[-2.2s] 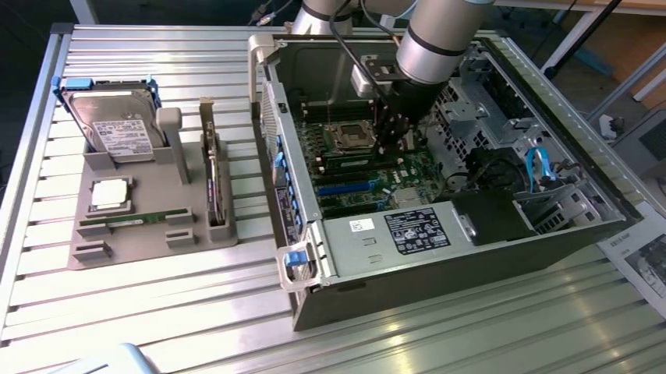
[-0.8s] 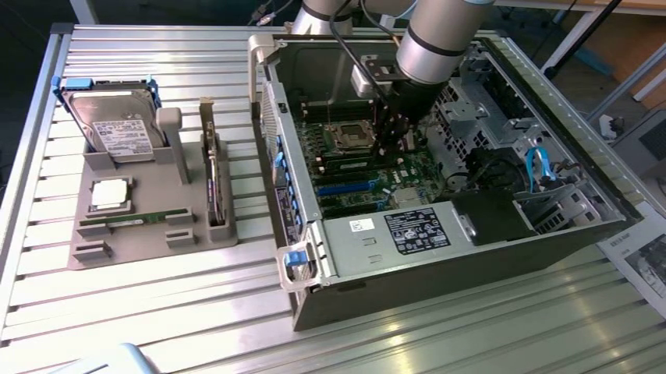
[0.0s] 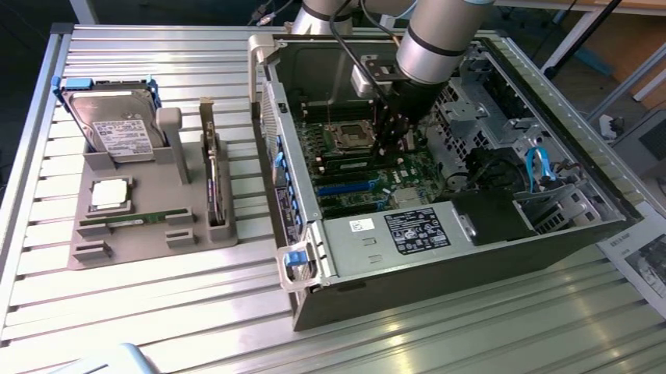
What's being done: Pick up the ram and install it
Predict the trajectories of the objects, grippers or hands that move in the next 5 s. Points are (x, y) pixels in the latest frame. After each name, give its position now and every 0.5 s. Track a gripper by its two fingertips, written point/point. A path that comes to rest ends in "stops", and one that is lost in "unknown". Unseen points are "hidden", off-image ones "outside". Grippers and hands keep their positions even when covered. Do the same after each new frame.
gripper: (370, 206)/(371, 210) (370, 205)/(371, 209) (373, 194)/(373, 199) (376, 181)/(377, 185) (378, 172)/(379, 176) (380, 162)/(381, 166) (382, 156)/(382, 160) stops

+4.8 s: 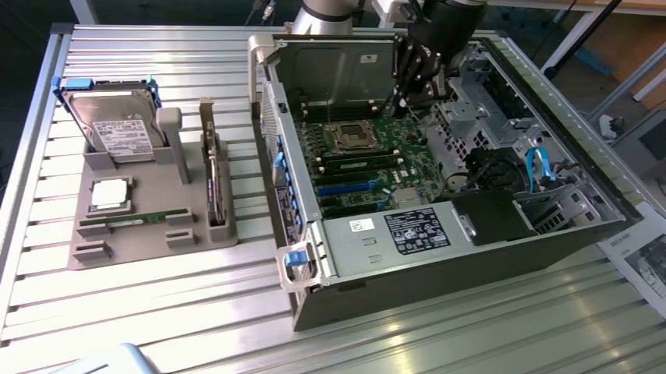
gripper: (382, 158)/(382, 158) (382, 158)/(382, 158) (382, 158)/(382, 158) (382, 158)/(382, 158) (382, 158)/(382, 158) (382, 158)/(382, 158) (382, 159)/(382, 159) (383, 159)/(383, 159) (388, 160)/(388, 160) (393, 161)/(393, 161) (398, 162)/(398, 162)

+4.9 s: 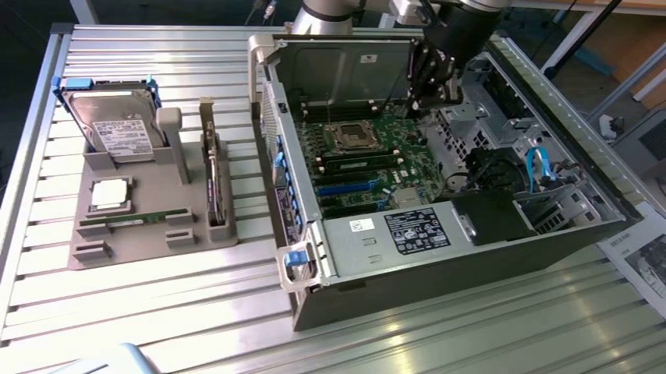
gripper: (396, 162)/(396, 162) (403, 162)/(403, 162) (404, 162)/(404, 162) (403, 167)/(403, 167) (402, 172)/(402, 172) (399, 182)/(399, 182) (397, 187)/(397, 187) (396, 192)/(396, 192) (395, 194)/(396, 194) (396, 194)/(396, 194) (402, 195)/(402, 195)

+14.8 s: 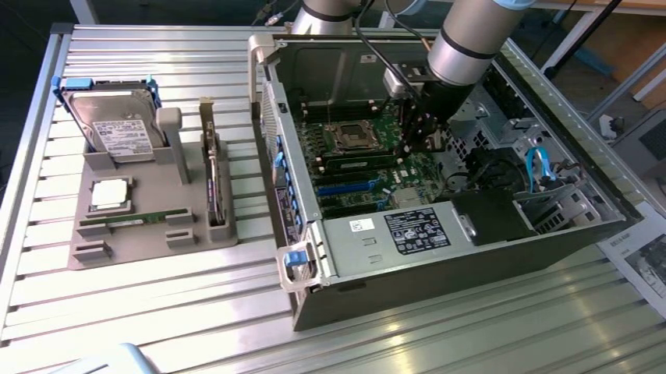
gripper: (400, 210)/(400, 211) (400, 211)/(400, 211) (400, 211)/(400, 211) (400, 210)/(400, 211) (401, 205)/(401, 206) (403, 199)/(403, 199) (405, 193)/(405, 193) (404, 193)/(404, 193) (397, 193)/(397, 193) (373, 192)/(373, 192) (363, 191)/(363, 191)

